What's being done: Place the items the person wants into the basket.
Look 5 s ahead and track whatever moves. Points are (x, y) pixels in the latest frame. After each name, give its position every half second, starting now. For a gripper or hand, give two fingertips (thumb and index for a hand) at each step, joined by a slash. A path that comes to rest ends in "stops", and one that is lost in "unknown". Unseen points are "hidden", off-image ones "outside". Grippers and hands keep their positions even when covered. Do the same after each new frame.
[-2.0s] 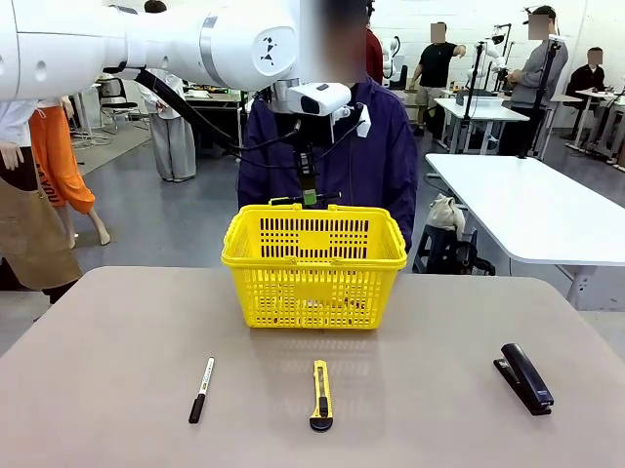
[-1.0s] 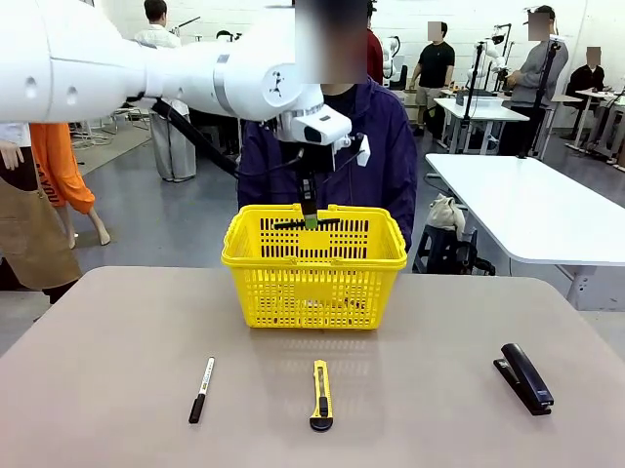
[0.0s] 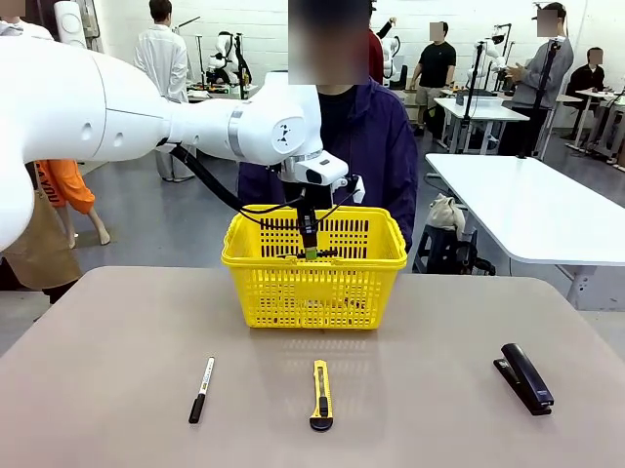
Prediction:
black pen: (308, 255) (314, 279) (320, 303) stops
robot's left gripper: (312, 257)/(312, 253) (314, 256)/(313, 245) (314, 259)/(312, 239) (313, 250)/(310, 229) (262, 211)/(260, 186) (156, 235)/(156, 203) (118, 254)/(118, 224) (119, 255)/(119, 224) (118, 254)/(117, 224) outside/(21, 225) outside

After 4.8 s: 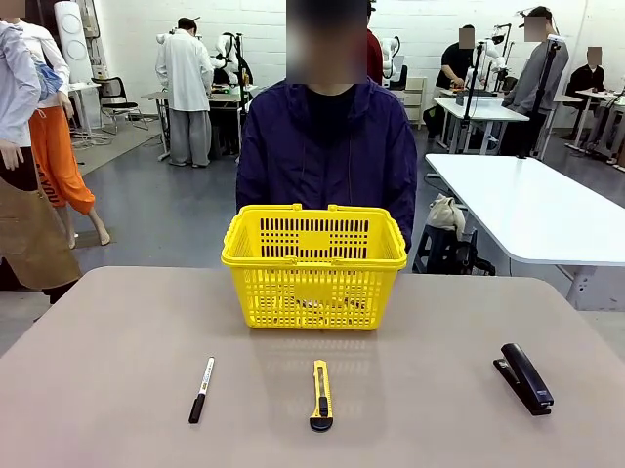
person's hand: outside outside (203, 192)/(196, 204) (202, 255)/(195, 277) (198, 296)/(190, 325) (197, 297)/(190, 326) (202, 295)/(195, 324) (209, 292)/(201, 322) (214, 291)/(205, 321) stops
robot's left gripper: outside outside outside outside outside outside (76, 200)/(53, 197) (168, 247)/(120, 238) (184, 286)/(135, 277) (186, 291)/(138, 282) (186, 293)/(138, 284)

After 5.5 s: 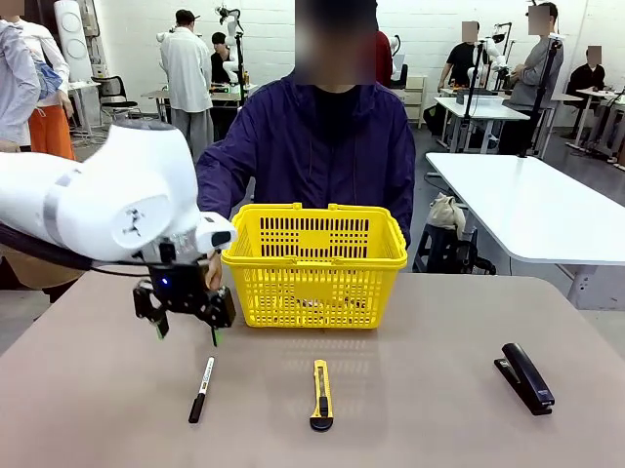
white marker with black cap: (201, 390) (201, 390) (201, 390) (201, 390) (201, 390) (202, 390) (202, 391) (187, 363) (168, 328) (157, 288) (164, 279)
person's hand: (215, 289)/(206, 317) (225, 271)/(216, 293) (230, 260)/(223, 278) outside outside outside outside outside outside outside outside
robot's left gripper: (218, 344)/(167, 337) (233, 369)/(181, 367) (234, 376)/(183, 375) (231, 379)/(180, 378) (231, 381)/(181, 381) (224, 387)/(190, 386) (215, 388)/(200, 387) (211, 386)/(204, 386) (186, 328)/(178, 327) (170, 275)/(162, 275) (171, 276)/(163, 276)

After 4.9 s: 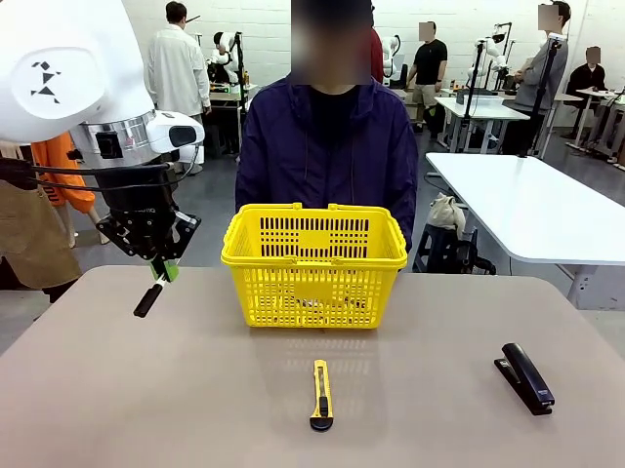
white marker with black cap: (158, 289) (187, 243) (250, 203) (302, 219) (301, 226) (300, 231) (299, 237) (299, 253) (300, 279) (301, 302) (301, 302)
robot's left gripper: (171, 276)/(163, 276) (195, 244)/(188, 243) (264, 192)/(259, 190) (308, 223)/(304, 219) (307, 229)/(304, 226) (308, 229)/(304, 226) (306, 236)/(304, 232) (305, 255)/(303, 252) (302, 270)/(300, 266) (307, 268)/(300, 256) (309, 270)/(298, 251)

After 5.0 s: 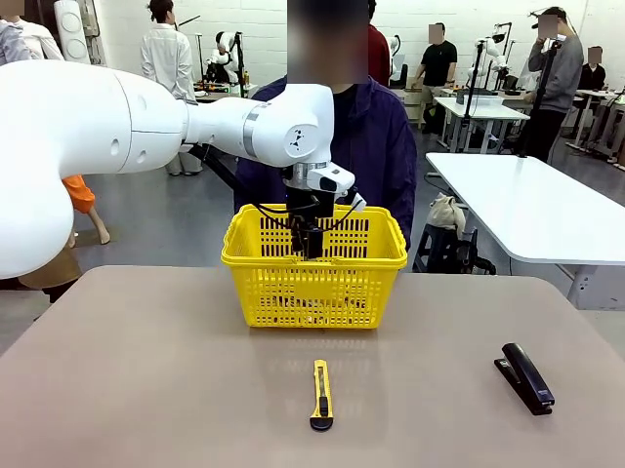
robot's left gripper: (309, 270)/(298, 251) (310, 265)/(298, 245) (292, 222)/(272, 201) (213, 242)/(185, 216) (183, 261)/(151, 236) (184, 258)/(152, 233) (184, 259)/(151, 235) (142, 249)/(128, 230) outside/(19, 208) outside outside

